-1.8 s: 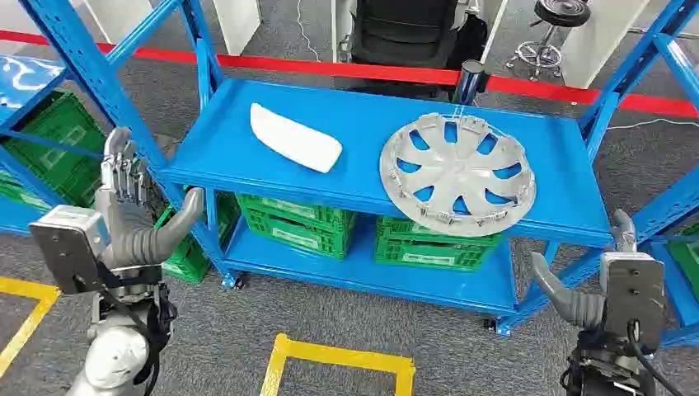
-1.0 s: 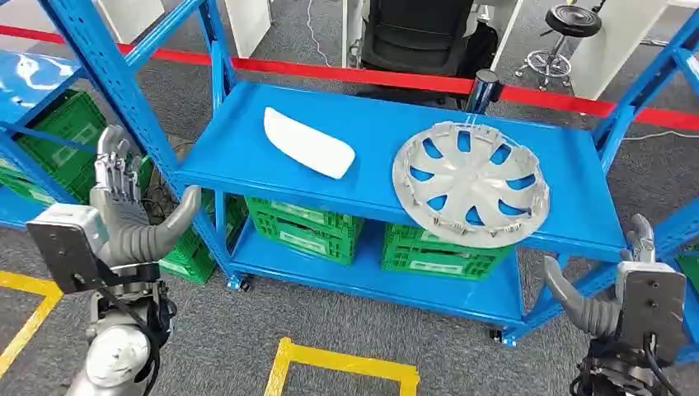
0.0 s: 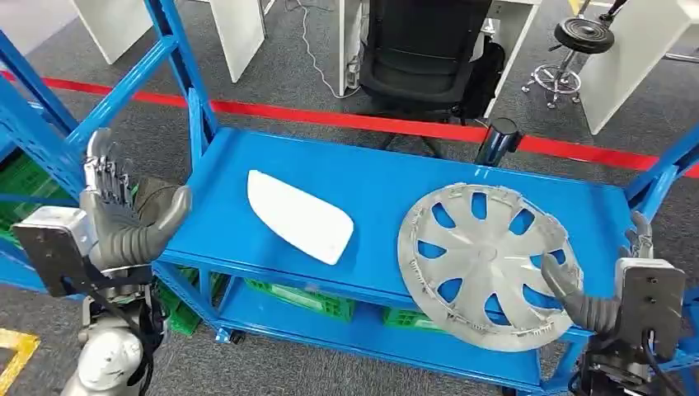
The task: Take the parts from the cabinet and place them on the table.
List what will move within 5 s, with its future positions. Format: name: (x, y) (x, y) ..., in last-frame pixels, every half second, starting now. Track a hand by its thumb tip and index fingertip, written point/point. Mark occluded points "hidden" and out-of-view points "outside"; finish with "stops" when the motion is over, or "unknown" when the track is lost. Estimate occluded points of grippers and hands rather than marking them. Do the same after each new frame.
left robot hand: (185, 189)/(104, 131) (179, 189)/(102, 132) (174, 189)/(101, 133) (138, 199)/(86, 146) (122, 200)/(86, 151) (72, 199)/(77, 153) (44, 203)/(66, 152) (24, 207)/(57, 151) (50, 204)/(76, 151) (76, 201)/(96, 151) (64, 198)/(83, 150)
right robot hand: (546, 257)/(636, 213) (543, 261)/(629, 215) (540, 265)/(623, 216) (501, 299)/(538, 225) (475, 313)/(489, 230) (460, 312)/(469, 232) (450, 293)/(461, 211) (441, 269)/(453, 185) (431, 301)/(443, 218) (421, 334)/(433, 252) (437, 334)/(459, 261)

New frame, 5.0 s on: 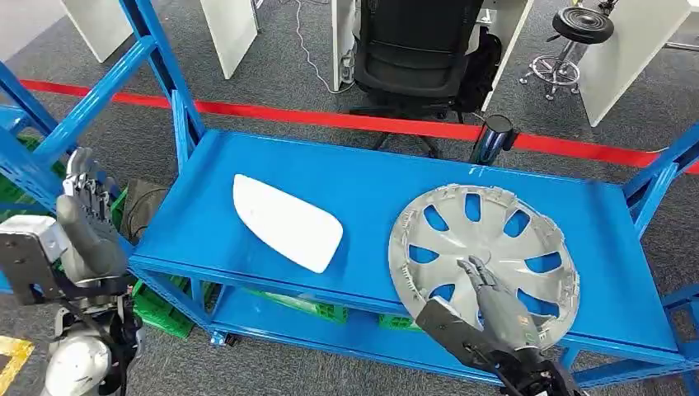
silver hubcap: (484, 270) (484, 270) (484, 270) (484, 270) (484, 270) (484, 270) (486, 269) (499, 266) (512, 263) (520, 263) (525, 265)
left robot hand: (64, 198)/(83, 150) (62, 197)/(82, 149) (59, 193)/(80, 145) (56, 188)/(79, 141) (57, 184)/(81, 137) (66, 179)/(90, 133) (73, 175)/(98, 129) (78, 175)/(105, 128) (83, 174)/(111, 126) stops
right robot hand: (437, 334)/(459, 261) (466, 340)/(490, 268) (458, 341)/(479, 269) (449, 341)/(469, 270) (439, 347)/(455, 275) (431, 360)/(443, 287) (435, 363)/(448, 290) (449, 350)/(459, 285) (462, 337)/(470, 281) (470, 328)/(475, 282) (475, 321)/(478, 284)

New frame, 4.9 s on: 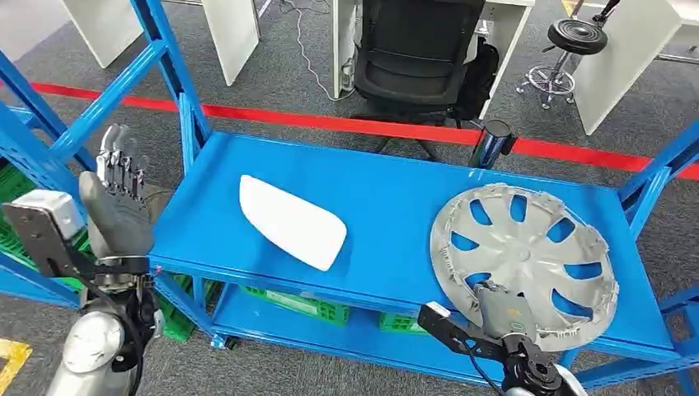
silver hubcap: (524, 266) (530, 262) (535, 246) (541, 214) (546, 182) (548, 176) (551, 187) (563, 197) (551, 191) (557, 194) (563, 197)
left robot hand: (86, 174)/(114, 127) (84, 177)/(112, 128) (76, 181)/(103, 130) (60, 186)/(85, 132) (43, 191)/(67, 135) (37, 195)/(60, 136) (44, 195)/(65, 134) (57, 191)/(79, 131) (36, 200)/(62, 136) (44, 196)/(71, 134) (53, 193)/(79, 131)
right robot hand: (473, 324)/(476, 287) (484, 308)/(483, 274) (501, 287)/(504, 255) (528, 257)/(547, 225) (554, 226)/(589, 196) (564, 222)/(608, 193) (567, 236)/(614, 208) (578, 245)/(627, 220) (565, 237)/(613, 214) (571, 240)/(622, 217) (577, 243)/(630, 221)

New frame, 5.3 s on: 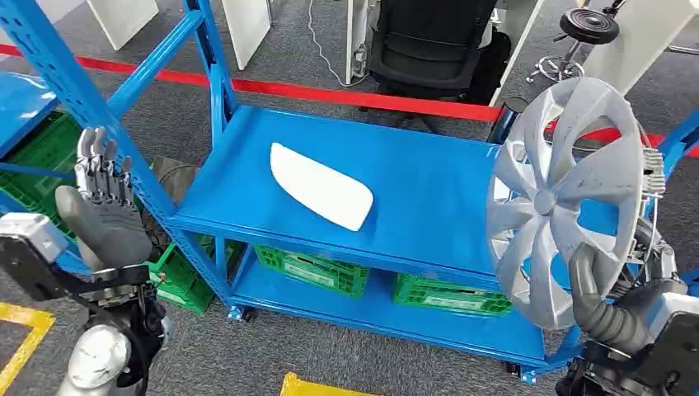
silver hubcap: (567, 203) (562, 198) (560, 208) (559, 210) (558, 212) (557, 210) (554, 212) (555, 215) (543, 207) (559, 209) (537, 201)
left robot hand: (61, 189)/(88, 130) (54, 194)/(82, 135) (63, 197)/(87, 137) (63, 194)/(88, 133) (62, 192)/(89, 130) (53, 190)/(84, 127) (48, 193)/(78, 129) (52, 190)/(81, 127) (31, 198)/(60, 133) (52, 189)/(82, 127) (20, 199)/(49, 133)
right robot hand: (581, 247)/(636, 224) (576, 240)/(629, 220) (577, 251)/(630, 230) (576, 253)/(629, 232) (575, 255)/(627, 234) (573, 250)/(624, 230) (569, 248)/(619, 228) (573, 250)/(623, 231) (561, 241)/(607, 220) (576, 246)/(628, 226) (556, 237)/(604, 216)

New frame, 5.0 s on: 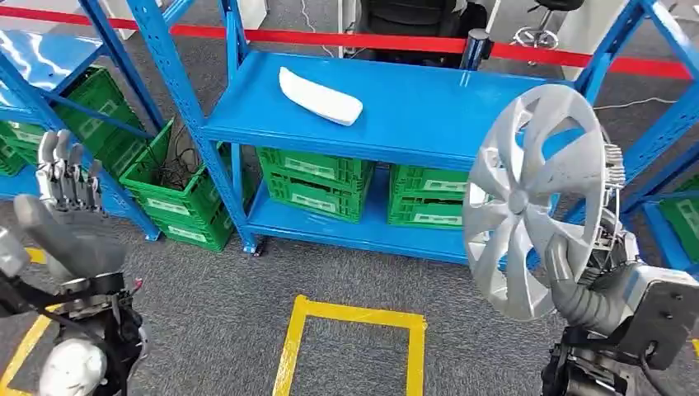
silver hubcap: (537, 201) (536, 210) (515, 209) (503, 209) (485, 206) (496, 217) (483, 211) (495, 217) (485, 210) (495, 218) (489, 217)
left robot hand: (20, 199)/(49, 133) (34, 197)/(62, 134) (23, 205)/(50, 142) (21, 205)/(46, 142) (4, 210)/(26, 145) (36, 198)/(58, 138) (8, 209)/(29, 147) (38, 197)/(60, 138) (10, 203)/(32, 142) (36, 190)/(59, 130) (20, 195)/(43, 133)
right robot hand: (556, 237)/(604, 216) (556, 242)/(602, 220) (535, 238)/(577, 212) (525, 236)/(567, 210) (509, 230)/(547, 205) (522, 242)/(561, 217) (506, 234)/(544, 209) (522, 243)/(561, 218) (508, 234)/(546, 209) (522, 245)/(562, 221) (514, 243)/(552, 218)

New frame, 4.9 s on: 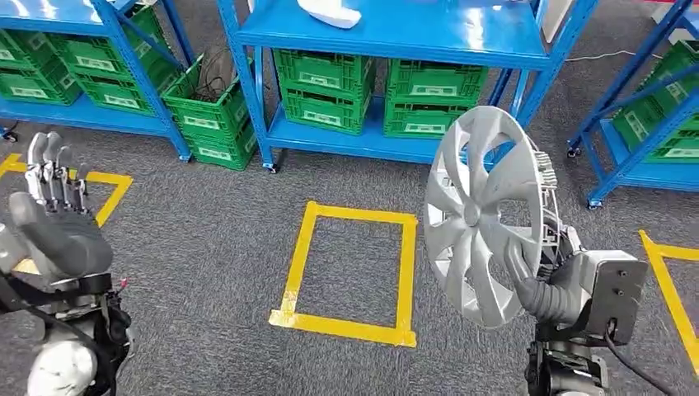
silver hubcap: (487, 217) (498, 221) (501, 212) (509, 208) (512, 208) (513, 210) (522, 203) (530, 209) (521, 200) (510, 190) (496, 179)
left robot hand: (16, 196)/(39, 135) (34, 189)/(58, 128) (22, 192)/(46, 129) (18, 195)/(44, 131) (21, 198)/(49, 136) (38, 198)/(70, 136) (11, 203)/(32, 136) (24, 194)/(40, 130) (19, 193)/(37, 128) (12, 193)/(33, 126) (4, 197)/(29, 127)
right robot hand: (511, 242)/(549, 217) (524, 248)/(564, 223) (527, 241)/(568, 218) (533, 238)/(575, 215) (535, 236)/(577, 213) (537, 240)/(580, 217) (542, 233)/(583, 211) (550, 240)/(596, 219) (543, 230)/(587, 208) (535, 221)/(577, 197) (520, 208)/(560, 186)

